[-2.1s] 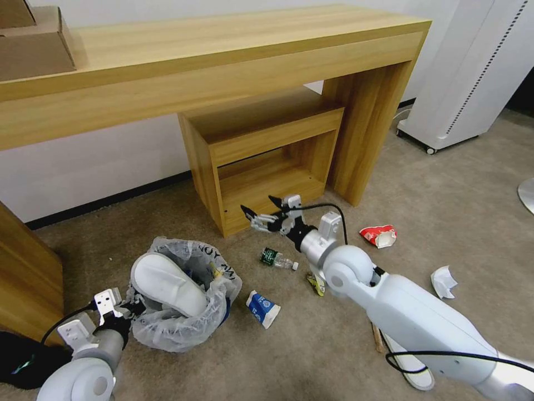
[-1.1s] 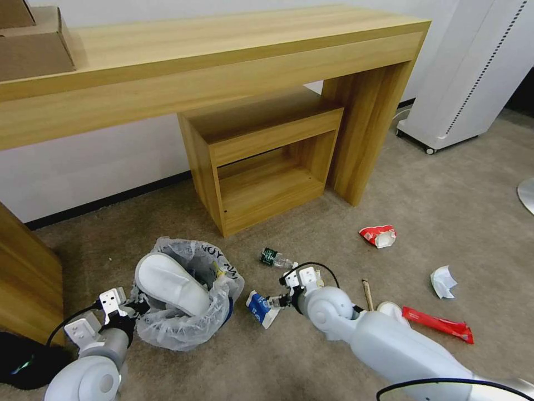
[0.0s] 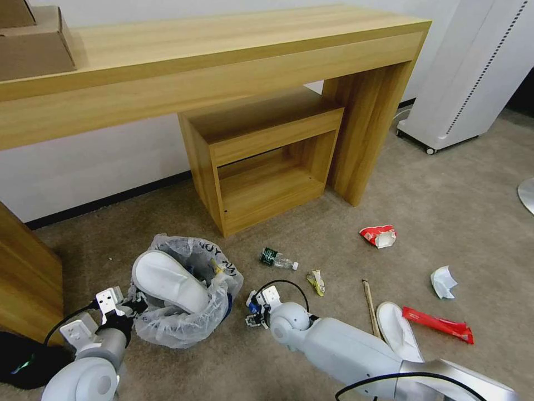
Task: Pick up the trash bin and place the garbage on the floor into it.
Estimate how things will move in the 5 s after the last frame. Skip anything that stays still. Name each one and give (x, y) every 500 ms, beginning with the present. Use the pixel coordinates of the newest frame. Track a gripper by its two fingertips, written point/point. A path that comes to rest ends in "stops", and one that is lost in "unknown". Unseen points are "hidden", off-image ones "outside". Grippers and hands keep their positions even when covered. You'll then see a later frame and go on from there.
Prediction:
blue and white paper cup: (263, 309) (262, 309) (254, 296) (235, 265) (216, 233) (175, 260) (159, 268) (168, 274) (177, 283) (192, 292) (194, 290)
robot's right gripper: (268, 305)/(248, 316) (263, 309)/(255, 313) (264, 302)/(264, 302) (269, 246)/(269, 246) (221, 231)/(221, 231) (172, 270)/(172, 270) (161, 271)/(161, 271) (173, 283)/(173, 283) (186, 271)/(173, 282) (187, 247)/(158, 271) (230, 172)/(199, 187)

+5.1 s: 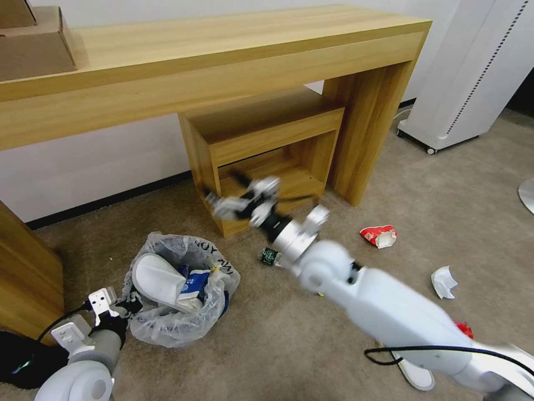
yellow wrapper: (316, 282) (316, 282) (316, 282) (316, 282) (313, 282) (308, 281) (305, 280) (305, 281) (306, 288) (307, 299) (309, 308)
plastic bottle with green label: (278, 260) (278, 260) (278, 260) (278, 260) (275, 260) (269, 260) (266, 260) (266, 261) (266, 268) (267, 277) (266, 285)
robot's right gripper: (255, 150)/(225, 159) (359, 149)/(329, 148) (392, 195)/(358, 190) (395, 215)/(359, 208) (390, 221)/(356, 213) (390, 222)/(356, 215) (392, 220)/(356, 215) (390, 223)/(355, 218) (387, 223)/(352, 218) (384, 223)/(349, 219) (379, 223)/(345, 219)

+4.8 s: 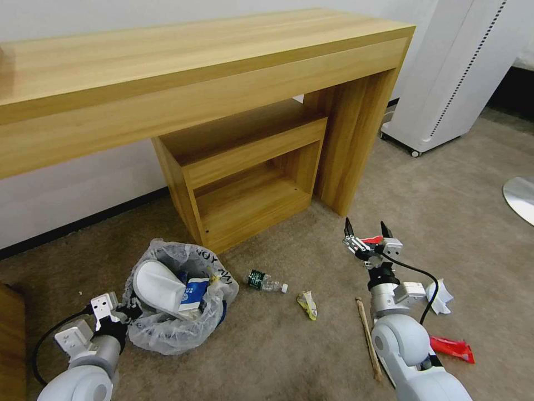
yellow wrapper: (308, 305) (310, 312) (310, 312) (310, 312) (310, 312) (310, 312) (310, 312) (309, 312) (304, 300) (298, 267) (275, 230)
robot's right gripper: (383, 223)/(348, 219) (372, 228)/(339, 223) (353, 268)/(323, 262) (338, 295)/(309, 296) (328, 306)/(300, 311) (325, 308)/(298, 314) (321, 306)/(298, 311) (316, 308)/(297, 312) (312, 312)/(308, 313) (308, 294)/(308, 294) (259, 222)/(259, 222)

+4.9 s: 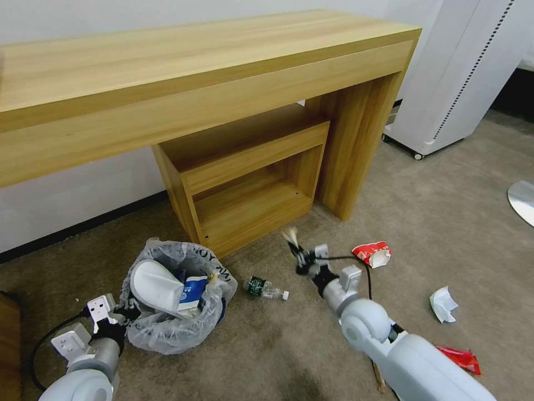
trash bin with plastic liner: (179, 296) (179, 297) (180, 296) (180, 294) (180, 293) (179, 294) (179, 295) (179, 295) (175, 297) (171, 305) (171, 306)
yellow wrapper: (293, 241) (230, 232) (184, 254) (164, 272) (177, 280) (183, 287) (188, 295) (189, 297) (186, 300) (182, 307) (183, 308)
white slipper: (164, 289) (164, 289) (165, 288) (165, 287) (164, 287) (164, 288) (164, 289) (163, 288) (159, 290) (155, 296) (155, 298)
robot's left gripper: (136, 291)/(136, 291) (137, 290)/(137, 290) (138, 290)/(139, 290) (136, 289)/(137, 289) (137, 289)/(137, 289) (138, 290)/(138, 289) (137, 292)/(137, 292) (135, 290)/(136, 290) (130, 291)/(130, 291) (125, 300)/(126, 300) (125, 300)/(125, 300)
robot's right gripper: (275, 228)/(275, 228) (202, 239)/(202, 239) (173, 270)/(173, 270) (172, 282)/(172, 282) (183, 280)/(172, 287) (196, 266)/(167, 286) (196, 229)/(159, 248) (271, 152)/(237, 161) (371, 153)/(338, 152) (385, 180)/(350, 178) (372, 189)/(340, 188)

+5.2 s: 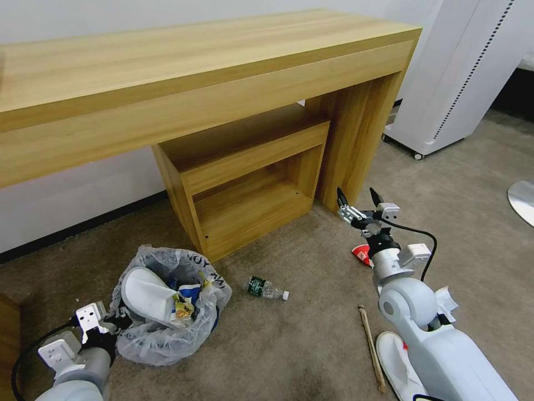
trash bin with plastic liner: (171, 306) (172, 306) (172, 306) (173, 306) (179, 298) stops
blue and white paper cup: (187, 302) (188, 302) (188, 303) (189, 303) (194, 296) stops
yellow wrapper: (183, 307) (184, 307) (184, 308) (185, 308) (191, 300) stops
plastic bottle with green label: (266, 289) (266, 289) (266, 297) (265, 301) (265, 301) (265, 301) (265, 301) (265, 301) (266, 299) (272, 265) (251, 235)
white slipper: (155, 297) (156, 297) (157, 298) (157, 298) (164, 291) stops
robot's left gripper: (126, 300)/(127, 300) (126, 301)/(127, 300) (127, 301)/(127, 301) (127, 301)/(127, 301) (137, 293)/(138, 293) stops
robot's right gripper: (372, 190)/(340, 189) (369, 191)/(337, 191) (367, 193)/(333, 194) (323, 260)/(294, 264) (325, 287)/(298, 295) (303, 286)/(283, 303) (293, 292)/(276, 312) (277, 296)/(264, 311) (277, 301)/(272, 306) (286, 274)/(284, 275) (257, 225)/(255, 227)

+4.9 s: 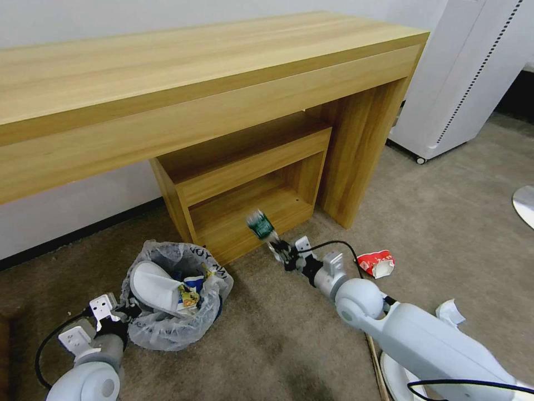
plastic bottle with green label: (266, 234) (189, 239) (178, 262) (178, 276) (184, 279) (183, 283) (182, 287) stops
robot's right gripper: (267, 232)/(264, 234) (199, 253)/(196, 256) (190, 269)/(187, 272) (195, 278)/(188, 285) (201, 263)/(176, 287) (207, 240)/(175, 263) (266, 156)/(235, 157) (393, 141)/(363, 132) (435, 177)/(397, 168) (435, 194)/(398, 184) (420, 203)/(384, 194)

